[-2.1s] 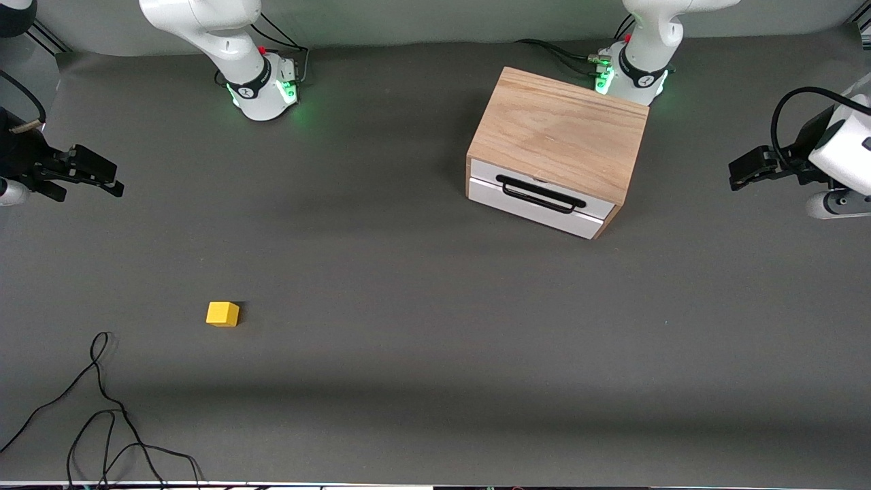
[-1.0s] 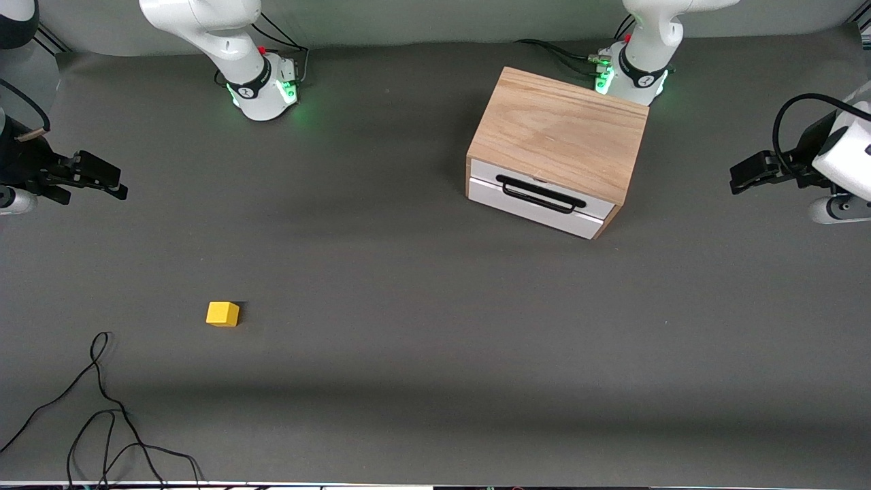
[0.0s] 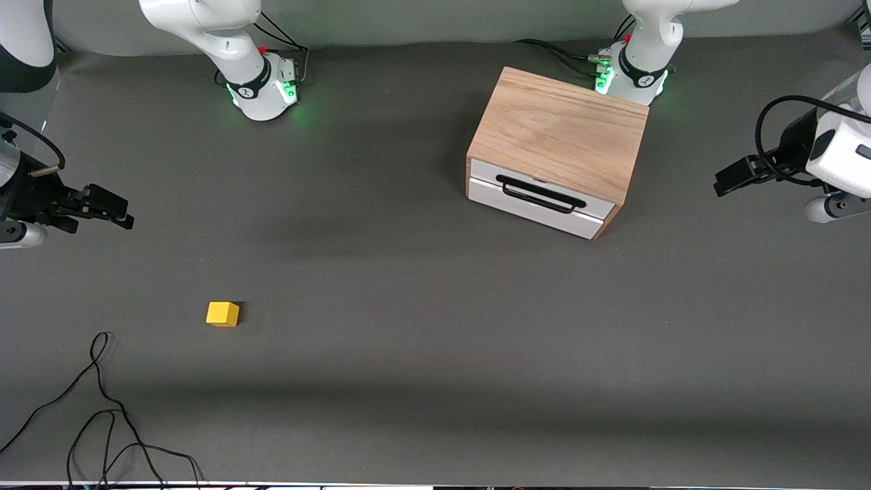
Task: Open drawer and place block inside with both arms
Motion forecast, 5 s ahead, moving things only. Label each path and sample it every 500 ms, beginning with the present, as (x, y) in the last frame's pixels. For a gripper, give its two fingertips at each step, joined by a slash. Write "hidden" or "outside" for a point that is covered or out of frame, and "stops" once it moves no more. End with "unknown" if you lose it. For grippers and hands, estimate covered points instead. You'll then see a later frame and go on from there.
white drawer with black handle: (550, 171) (550, 171) (550, 171) (550, 171) (550, 171) (550, 172) (550, 173) (549, 174) (548, 176) (544, 183) (539, 195)
robot's left gripper: (720, 190)/(775, 176) (643, 224)/(686, 197) (558, 246)/(589, 211) (534, 250)/(556, 215) (536, 241)/(556, 207) (538, 238)/(556, 204) (536, 242)/(553, 209) (533, 247)/(551, 213) (532, 250)/(549, 217) (528, 258)/(545, 224) (521, 275)/(538, 241)
robot's right gripper: (79, 228)/(130, 225) (88, 251)/(138, 248) (108, 275)/(154, 272) (135, 295)/(178, 293) (159, 309)/(200, 307) (166, 314)/(206, 312) (183, 323)/(221, 321) (194, 323)/(230, 321) (200, 320)/(235, 318) stops

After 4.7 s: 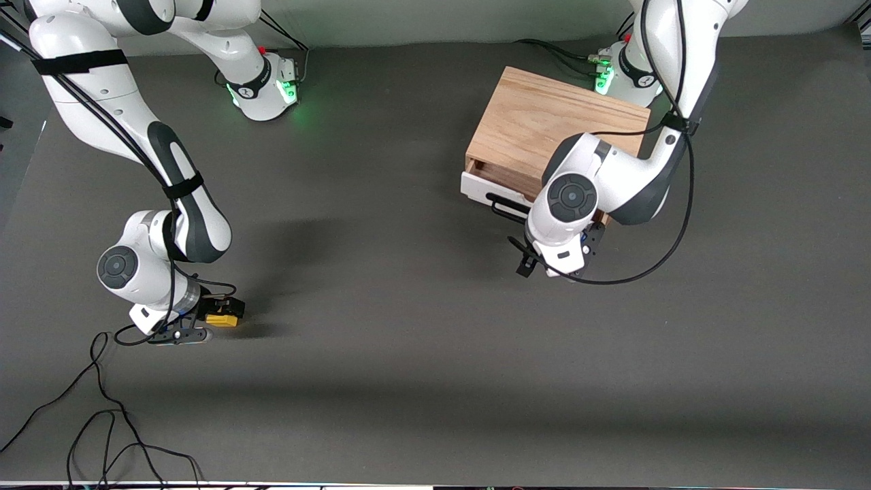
yellow block: (223, 314) (223, 314) (223, 314) (223, 314) (223, 314) (223, 314) (225, 311) (257, 280) hidden hidden hidden
white drawer with black handle: (542, 188) (538, 200) stops
robot's left gripper: (525, 265)/(542, 232) (519, 280)/(536, 246) (519, 282)/(537, 247) (524, 283)/(543, 248) (532, 271)/(553, 234) (585, 234)/(619, 195) (700, 204)/(757, 179) (733, 198)/(794, 187) (715, 187)/(776, 180) (725, 180)/(784, 176) (740, 182)/(799, 179)
robot's right gripper: (204, 317)/(239, 315) (204, 317)/(238, 315) (202, 321)/(237, 319) (202, 323)/(237, 321) (204, 323)/(239, 321) (210, 323)/(238, 321) (213, 324)/(233, 323) (235, 294)/(260, 296) (332, 233)/(359, 237) (440, 191)/(467, 194) (478, 203)/(502, 206)

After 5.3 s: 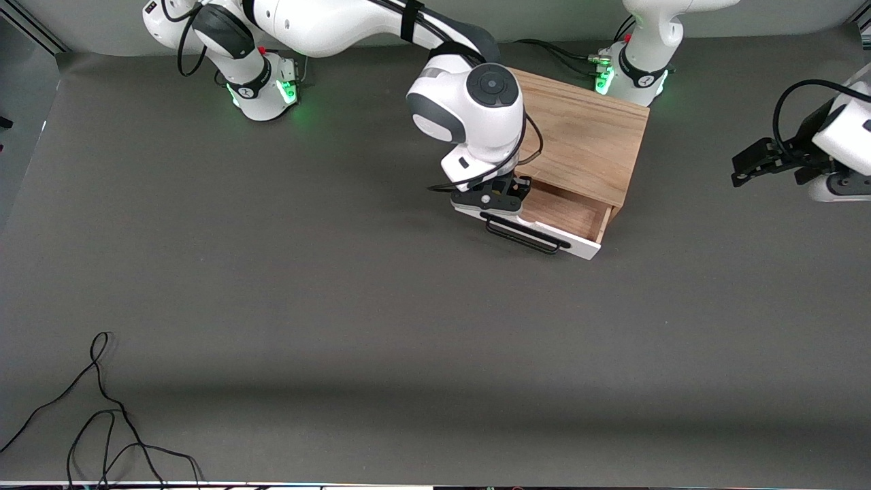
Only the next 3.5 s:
robot's left gripper: (737, 182)/(796, 179) (727, 175)/(786, 173) (726, 174)/(784, 173) (726, 174)/(784, 173) (726, 174)/(785, 173) (726, 174)/(784, 173) (720, 175)/(779, 172) (686, 175)/(743, 172)
robot's right gripper: (482, 201)/(506, 204) (488, 193)/(511, 197) (488, 198)/(511, 202) (490, 202)/(512, 207) (485, 202)/(523, 210) (471, 197)/(515, 208) (308, 224)/(353, 241) (141, 225)/(190, 236)

